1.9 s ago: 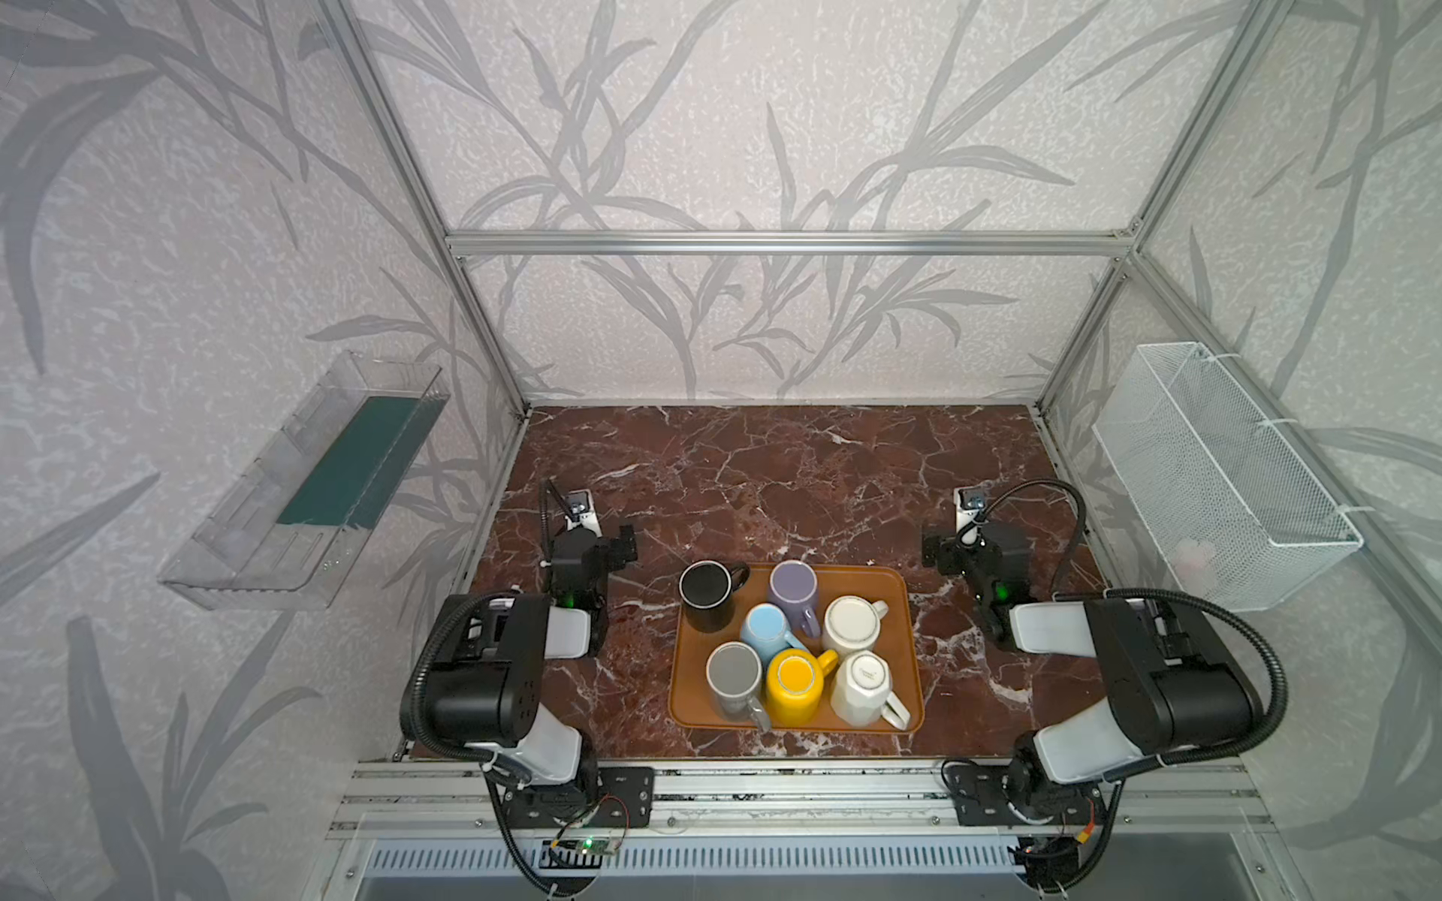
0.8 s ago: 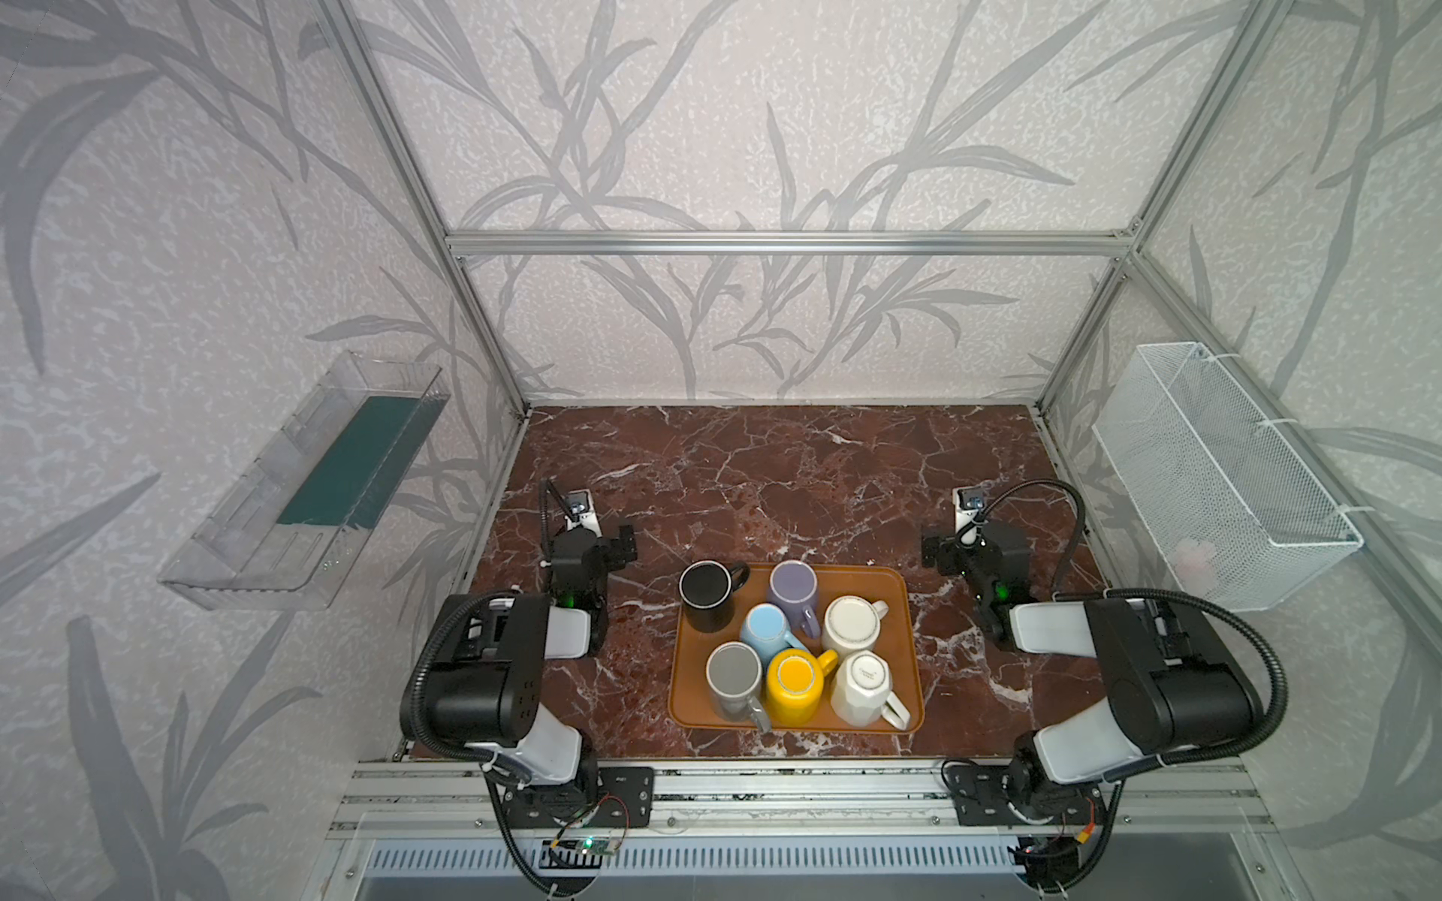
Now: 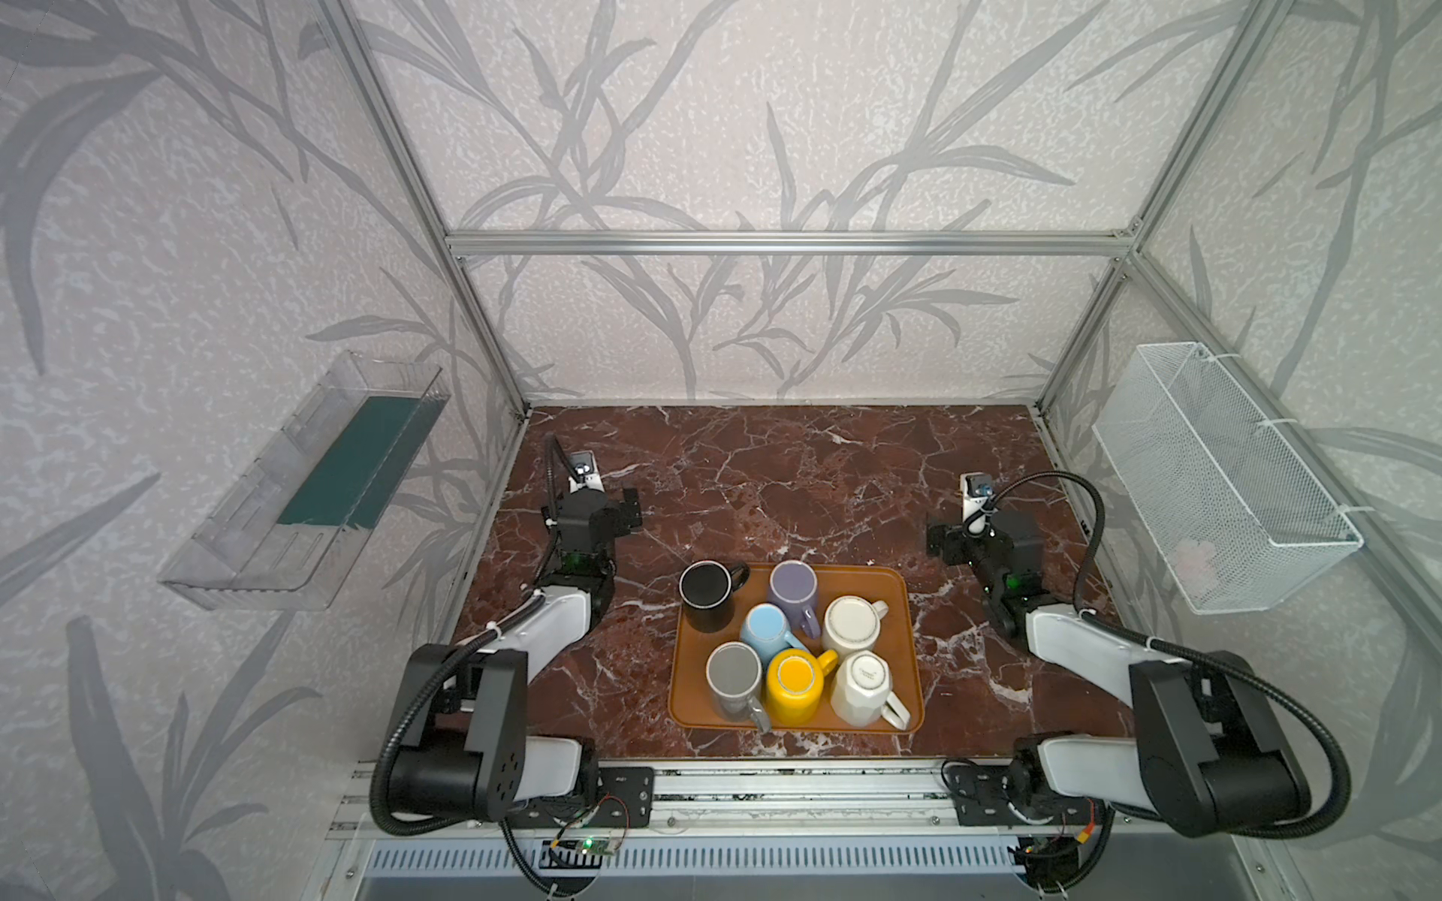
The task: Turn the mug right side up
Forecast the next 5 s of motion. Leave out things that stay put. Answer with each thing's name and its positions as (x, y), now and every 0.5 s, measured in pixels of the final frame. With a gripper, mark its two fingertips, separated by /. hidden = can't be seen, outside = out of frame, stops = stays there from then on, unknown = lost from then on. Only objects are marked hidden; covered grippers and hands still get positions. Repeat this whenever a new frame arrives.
robot's left gripper: (562, 493)/(620, 484) (592, 482)/(654, 474) (596, 514)/(658, 506) (619, 528)/(680, 526) stops
robot's right gripper: (929, 513)/(985, 507) (898, 516)/(954, 503) (871, 583)/(917, 563) (846, 629)/(884, 599) (814, 623)/(840, 600) (806, 626)/(826, 611) (798, 627)/(815, 615) (797, 622)/(814, 610) stops

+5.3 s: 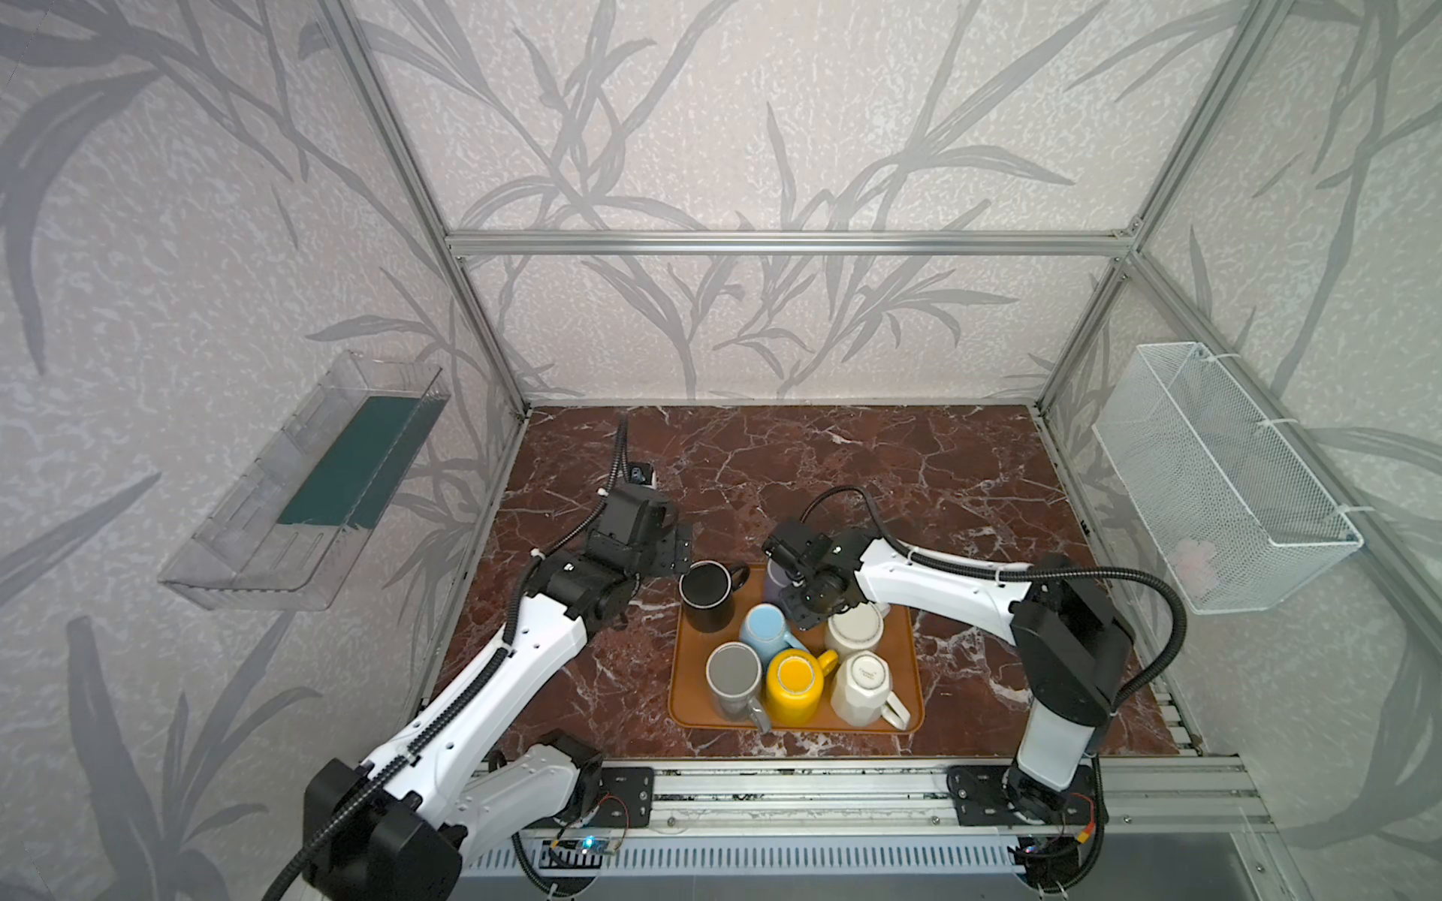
purple mug: (791, 588) (791, 581) (793, 563) (802, 522) (791, 479) (771, 447) (765, 445) (764, 449) (762, 450) stops
robot's left gripper: (618, 531)/(680, 535) (627, 533)/(687, 537) (636, 530)/(694, 534) (654, 528)/(709, 532) (693, 517)/(739, 523) (720, 512)/(757, 523) (741, 497)/(766, 515) (752, 489)/(767, 502) (747, 485)/(753, 491) stops
robot's right gripper: (804, 608)/(813, 603) (806, 605)/(815, 601) (812, 587)/(821, 583) (818, 549)/(827, 547) (796, 499)/(802, 498) (774, 473)/(776, 472) (769, 481)/(769, 478) (765, 491)/(763, 487) stops

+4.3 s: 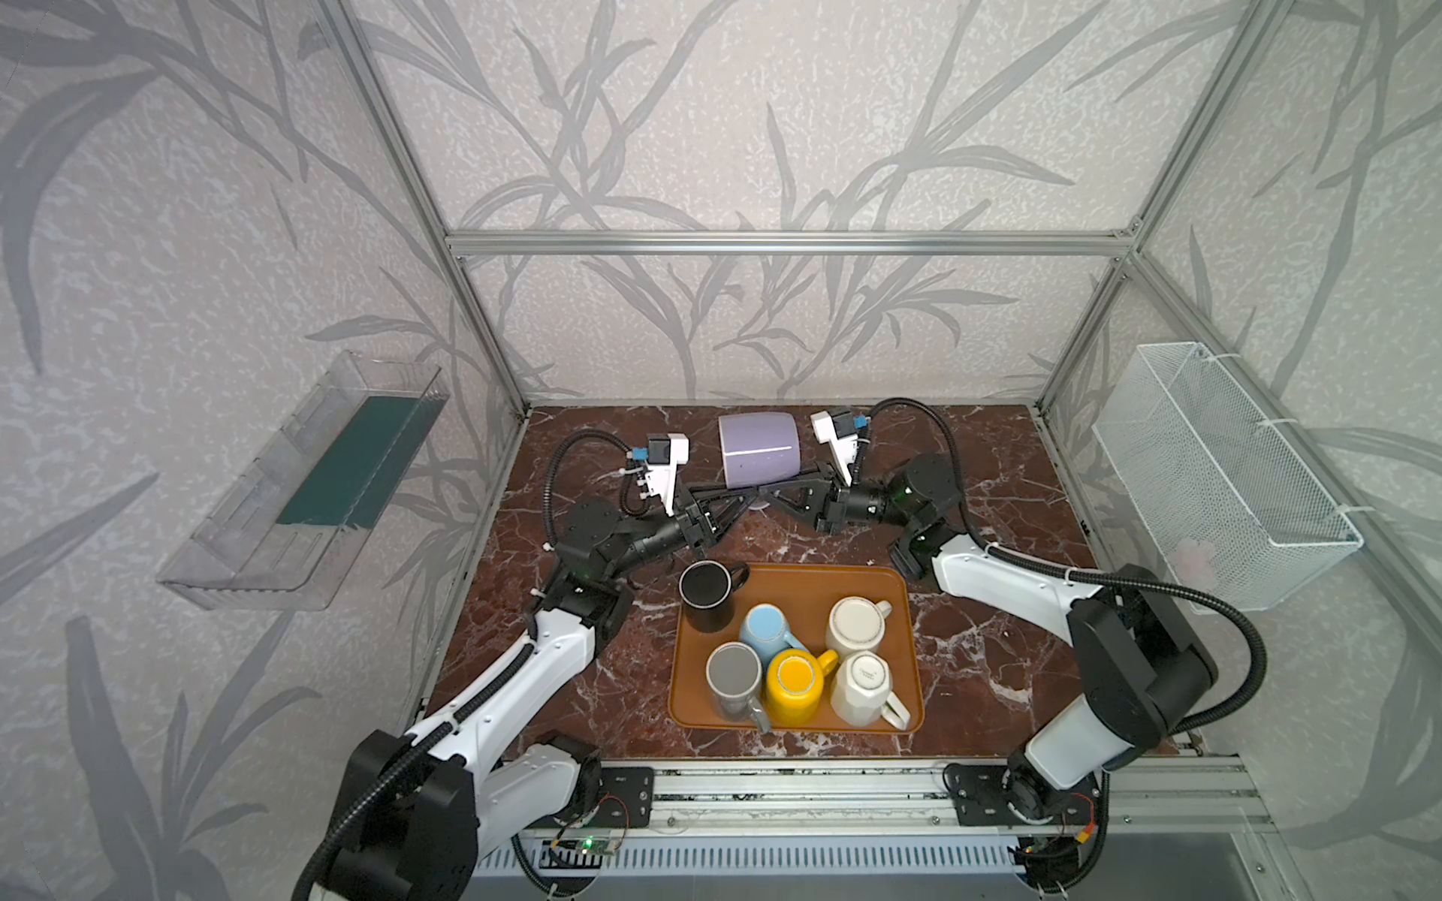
purple mug: (759, 450) (754, 450) (748, 450) (739, 450) (723, 462) (701, 462) (670, 461) (656, 460) hidden hidden (651, 444)
robot's left gripper: (748, 486)/(752, 491) (748, 488)/(751, 491) (746, 490)/(748, 492) (731, 488)/(734, 489) (714, 497)/(718, 497) (691, 494)/(697, 493) (657, 484)/(664, 483) (644, 461)/(651, 461) stops
robot's right gripper: (758, 492)/(757, 487) (756, 493)/(755, 489) (753, 504)/(751, 492) (771, 512)/(771, 497) (803, 516)/(815, 503) (826, 540)/(847, 533) (839, 554)/(861, 549) (854, 567)/(877, 562) stops

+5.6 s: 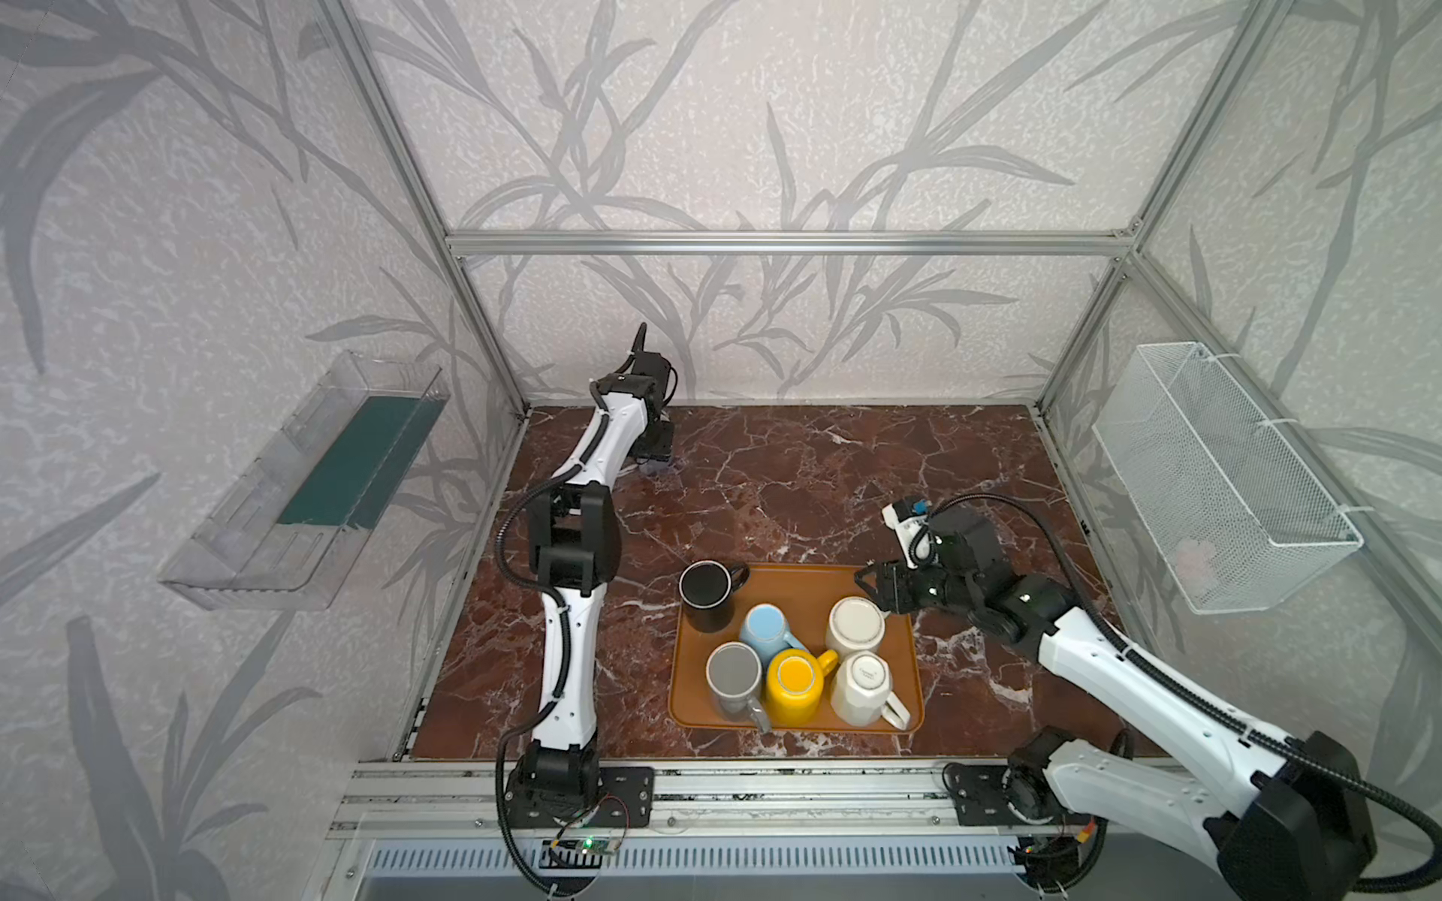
robot's left gripper: (630, 452)/(657, 455) (632, 456)/(661, 454) (647, 513)/(678, 511) (647, 528)/(678, 525) stops
robot's right gripper: (854, 579)/(879, 573) (834, 585)/(859, 572) (810, 589)/(834, 571) (784, 586)/(805, 563) (761, 589)/(772, 558) (747, 593)/(752, 562) (741, 594)/(743, 564) (736, 592)/(737, 561) (736, 586)/(737, 571) (734, 602)/(734, 571) (734, 587)/(734, 575)

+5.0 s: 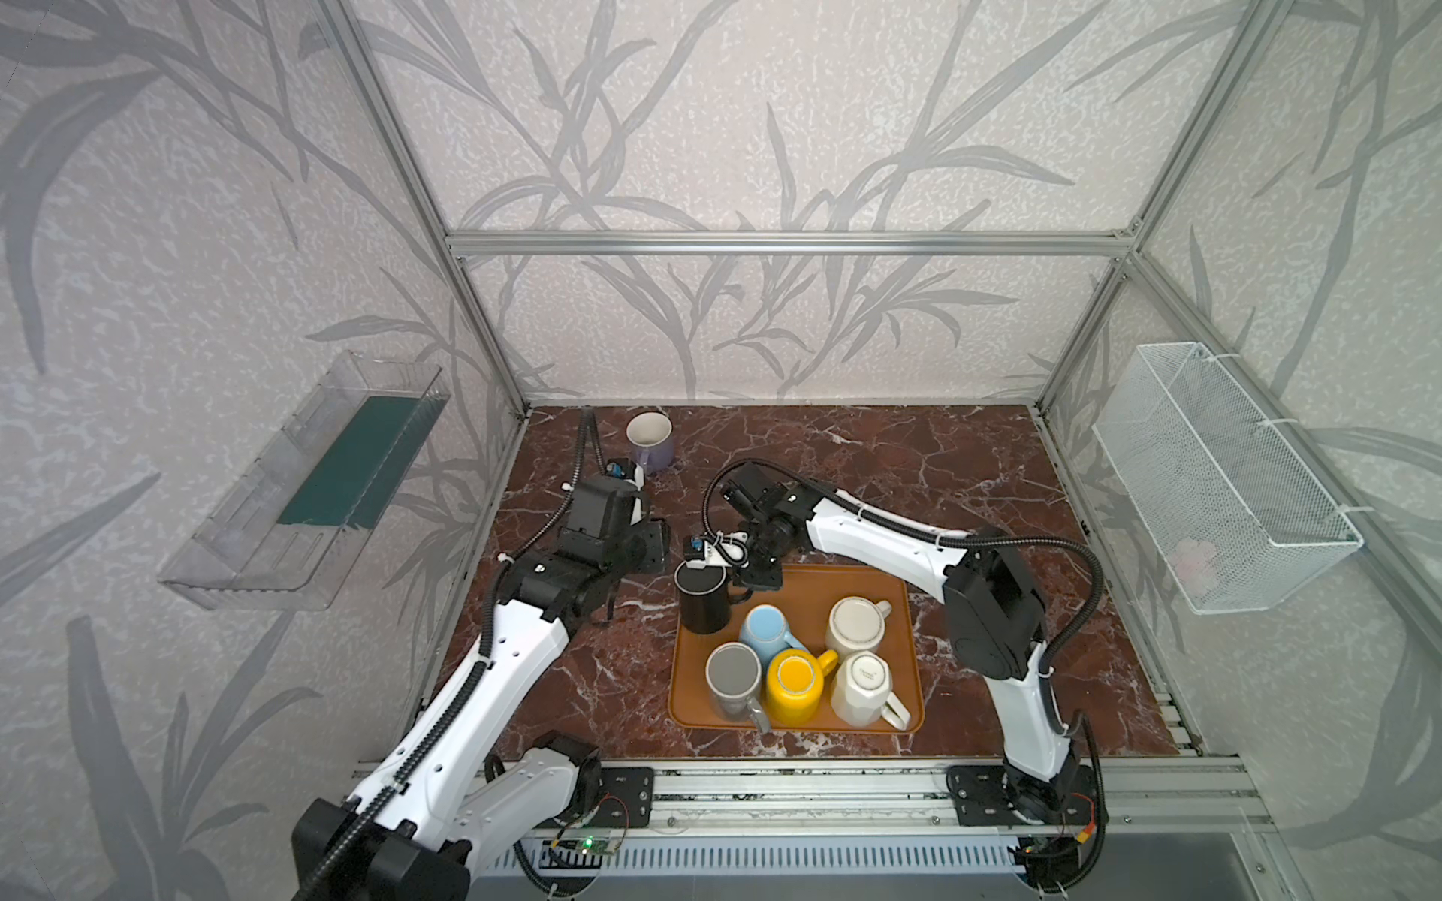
black mug: (705, 595) (710, 588) (711, 583) (710, 583) (710, 583) (710, 583) (710, 580) (716, 550) (741, 492) (744, 441) (729, 407)
robot's left gripper: (637, 533)/(669, 532) (636, 532)/(668, 531) (636, 532)/(668, 531) (636, 532)/(668, 531) (635, 531)/(668, 530) (634, 533)/(667, 532) (634, 534)/(667, 532) (632, 529)/(664, 528) (640, 525)/(671, 524) (699, 502)/(720, 499) (703, 461)/(714, 457)
robot's right gripper: (735, 586)/(734, 575) (744, 581)/(746, 571) (739, 588)/(743, 570) (731, 588)/(734, 567) (734, 588)/(735, 571) (735, 589)/(736, 576) (736, 586)/(737, 576) (739, 566)/(743, 557) (761, 511)/(767, 508) (751, 452)/(754, 452) (746, 431)/(746, 432)

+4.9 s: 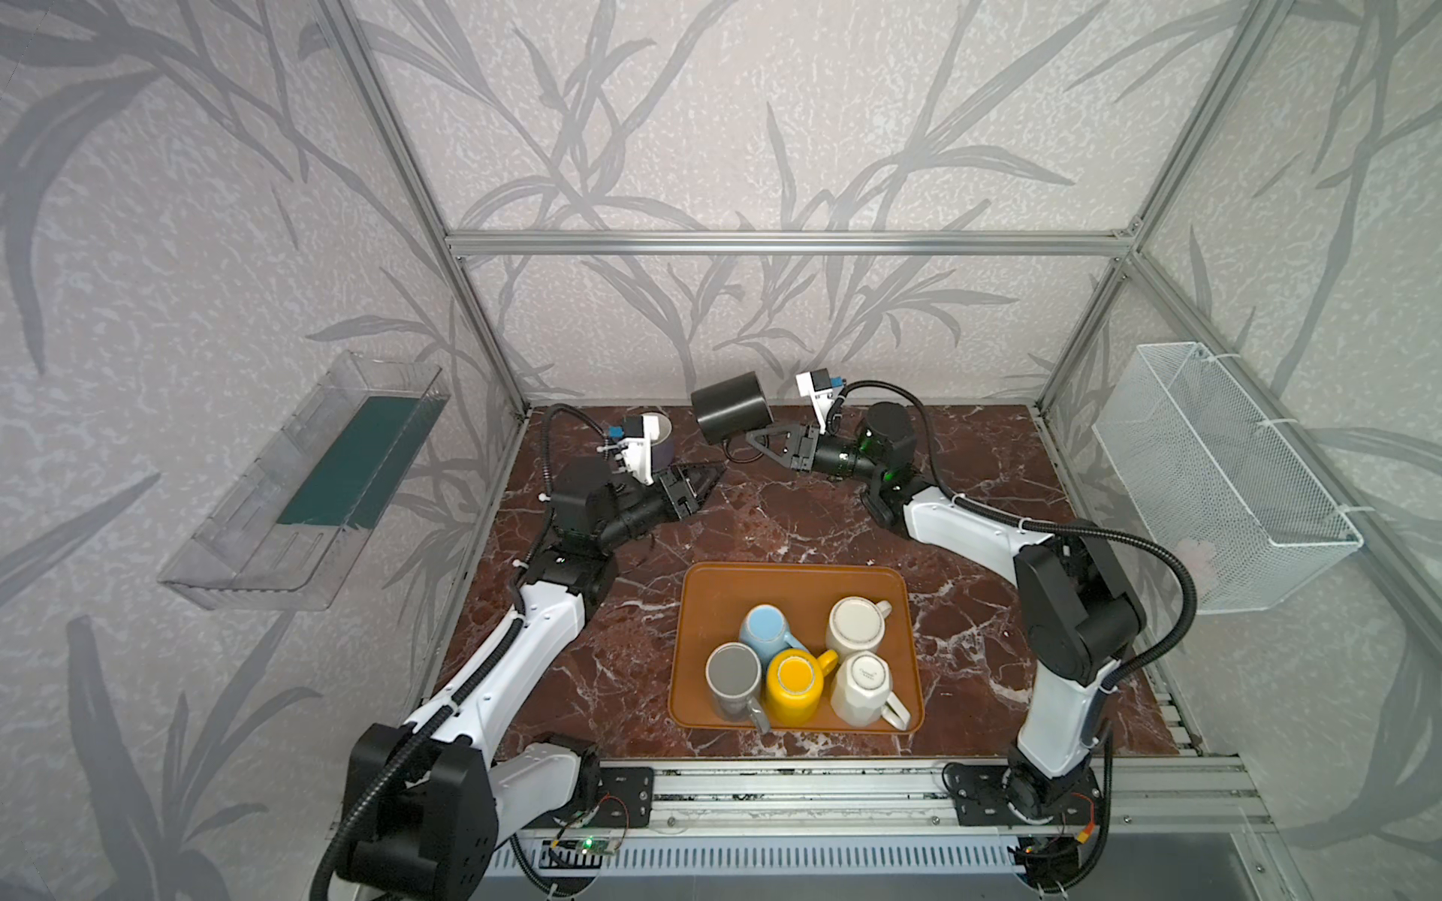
black mug: (730, 410) (723, 405) (711, 410) (710, 412) (709, 414) (708, 417) (709, 422) (706, 438) (695, 455) (688, 464) (685, 468)
robot's left gripper: (708, 470)/(722, 466) (713, 453)/(719, 449) (713, 448)/(716, 445) (713, 450)/(715, 448) (712, 453)/(714, 453) (714, 452)/(715, 452) (712, 459)/(713, 458) (704, 476)/(707, 474) (686, 490)/(692, 488) (680, 495)/(687, 494) (673, 495)/(681, 494)
robot's right gripper: (746, 434)/(747, 435) (737, 432)/(737, 433) (724, 440)/(725, 439) (725, 443)/(726, 443) (723, 448)/(724, 447) (724, 447)/(725, 445) (723, 471)/(729, 463) (744, 490)/(755, 479) (778, 512)/(799, 503) (789, 531)/(813, 524) (792, 537)/(816, 531)

